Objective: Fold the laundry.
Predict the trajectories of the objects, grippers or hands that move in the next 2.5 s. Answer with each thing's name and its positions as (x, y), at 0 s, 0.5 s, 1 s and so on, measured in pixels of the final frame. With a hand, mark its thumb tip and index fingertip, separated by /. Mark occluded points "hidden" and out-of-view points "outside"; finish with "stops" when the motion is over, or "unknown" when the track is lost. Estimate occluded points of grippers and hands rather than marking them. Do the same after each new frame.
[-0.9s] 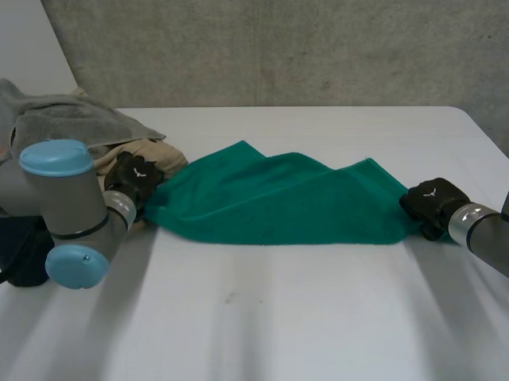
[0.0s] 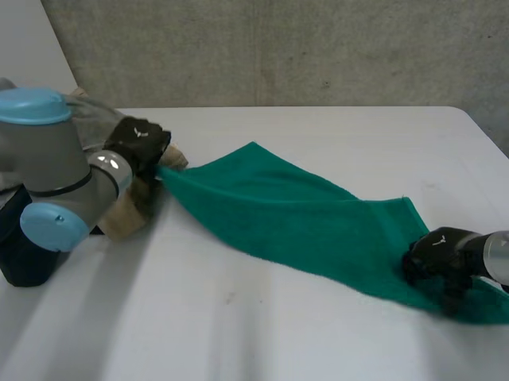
green towel: (330, 232) (317, 193) (259, 121) (282, 153) (302, 189) (319, 232)
left black-gloved robot hand: (157, 174)/(165, 157) (172, 59)/(185, 29) (119, 1)/(130, 0) (150, 110)/(160, 98) (162, 204)/(177, 183) (149, 273)/(175, 249)
right black-gloved robot hand: (449, 312)/(410, 280) (360, 206)/(332, 152) (418, 79)/(409, 63) (418, 163)/(407, 148) (438, 233)/(425, 219) (489, 281)/(473, 268)

